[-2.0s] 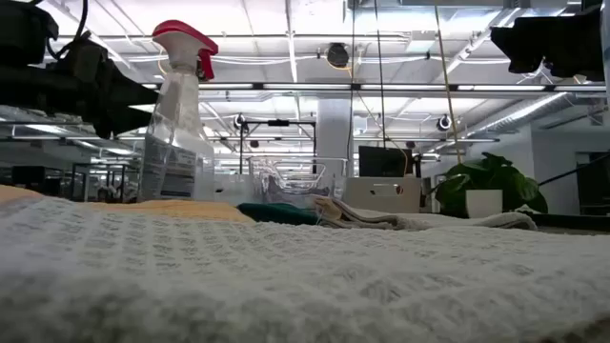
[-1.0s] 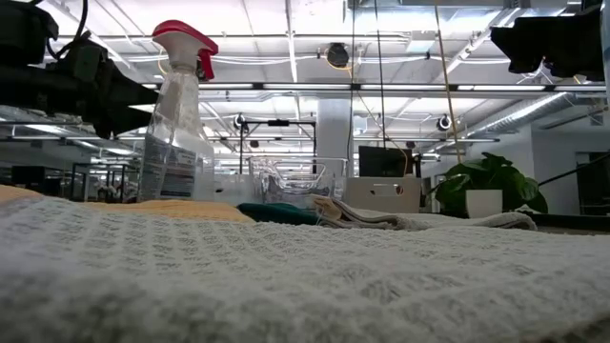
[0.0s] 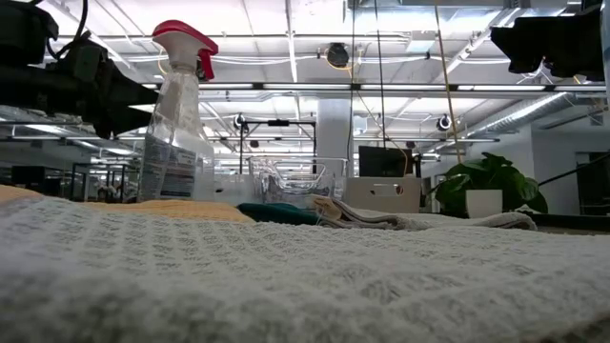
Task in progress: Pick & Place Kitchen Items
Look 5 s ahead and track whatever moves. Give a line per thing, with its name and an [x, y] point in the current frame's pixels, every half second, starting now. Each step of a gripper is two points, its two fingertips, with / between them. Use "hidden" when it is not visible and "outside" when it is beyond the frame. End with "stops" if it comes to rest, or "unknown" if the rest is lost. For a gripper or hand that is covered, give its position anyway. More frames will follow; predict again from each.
robot's left gripper: [163, 119]/[164, 98] [163, 119]/[164, 98] [163, 119]/[164, 98] [163, 119]/[164, 98] [163, 119]/[164, 98] [163, 119]/[164, 98] [163, 117]/[165, 99] [163, 113]/[166, 89] [163, 116]/[166, 79] [67, 169]/[110, 145] [0, 211]/[66, 212]

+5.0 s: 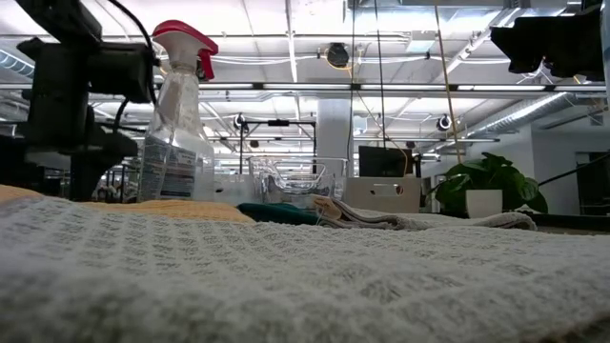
clear spray bottle with red trigger: [177, 129] [178, 128] [177, 128] [179, 127] [190, 125] [234, 133] [259, 193] stops
light blue sponge: hidden hidden hidden [88, 194] [130, 142] [161, 114] [208, 112] [229, 172] hidden hidden hidden
robot's left gripper: [0, 211]/[66, 212] outside/[56, 233] [19, 225]/[43, 229] [60, 212]/[62, 213] [134, 139]/[136, 139] [170, 114]/[171, 114] [213, 114]/[214, 114] [229, 174]/[231, 174] [223, 191]/[232, 190] [220, 171]/[244, 166] [189, 122]/[208, 101]

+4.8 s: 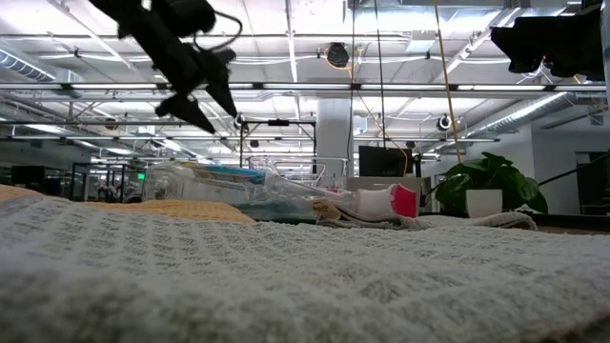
light blue sponge: hidden hidden hidden hidden hidden [84, 200] [117, 151] [138, 117] [146, 109] [180, 70] [209, 28]
robot's left gripper: [215, 133]/[236, 117] [130, 125]/[154, 104] [90, 153]/[118, 144] [54, 232]/[84, 219] [49, 238]/[80, 226] [54, 230]/[55, 230] [119, 152]/[119, 152] [144, 114]/[145, 113] [145, 114]/[146, 113] [184, 74]/[184, 74] [217, 26]/[217, 25]

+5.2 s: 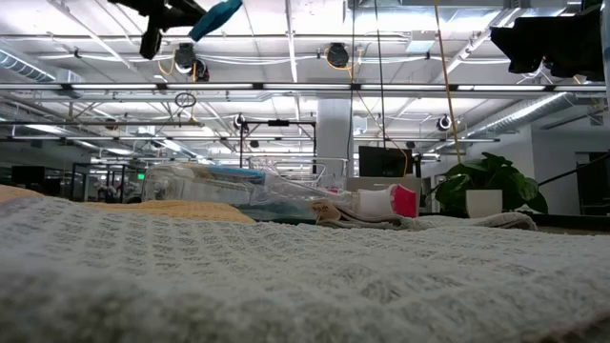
light blue sponge: [215, 17] [222, 72] [227, 126] [231, 162] [228, 184] hidden hidden hidden hidden hidden hidden
robot's left gripper: [216, 25]/[217, 24] [226, 70]/[226, 70] [225, 132]/[226, 131] [225, 168]/[225, 168] [225, 191]/[227, 190] [226, 201]/[231, 199] [224, 183]/[242, 174] [210, 102]/[222, 80] [102, 75]/[85, 36] outside outside

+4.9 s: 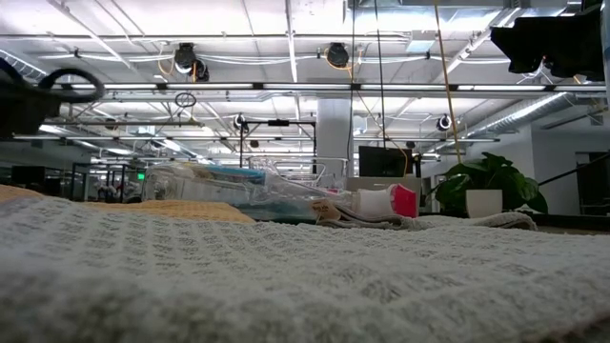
dark blue scrub sponge: hidden hidden hidden hidden hidden hidden [71, 190] [94, 160] [138, 118] [181, 91] [197, 98]
robot's left gripper: outside [81, 204]/[56, 217] [75, 167]/[88, 161] [60, 222]/[68, 215] [66, 235]/[72, 239] [65, 239]/[66, 239] [91, 197]/[92, 198] [106, 174]/[107, 174] [156, 116]/[157, 115] [193, 85]/[194, 83] [205, 94]/[206, 93]

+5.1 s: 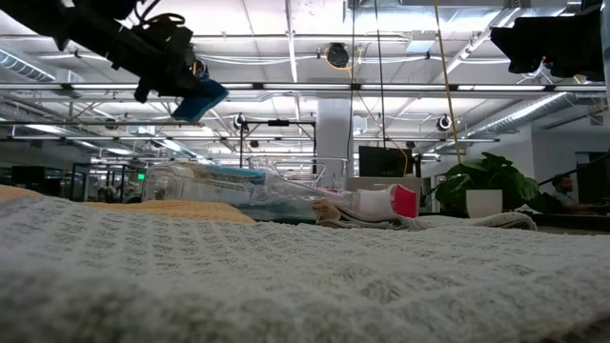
dark blue scrub sponge: [200, 100] [217, 114] [219, 134] [210, 143] [210, 144] [211, 144] [211, 144] [211, 158] [211, 175] [204, 192] [204, 195]
robot's left gripper: [209, 96]/[210, 95] [226, 111]/[227, 110] [229, 131]/[230, 131] [221, 142]/[221, 142] [223, 141]/[223, 141] [224, 141]/[223, 141] [224, 141]/[223, 141] [223, 154]/[223, 154] [223, 172]/[223, 172] [222, 196]/[222, 196] [231, 193]/[230, 196]

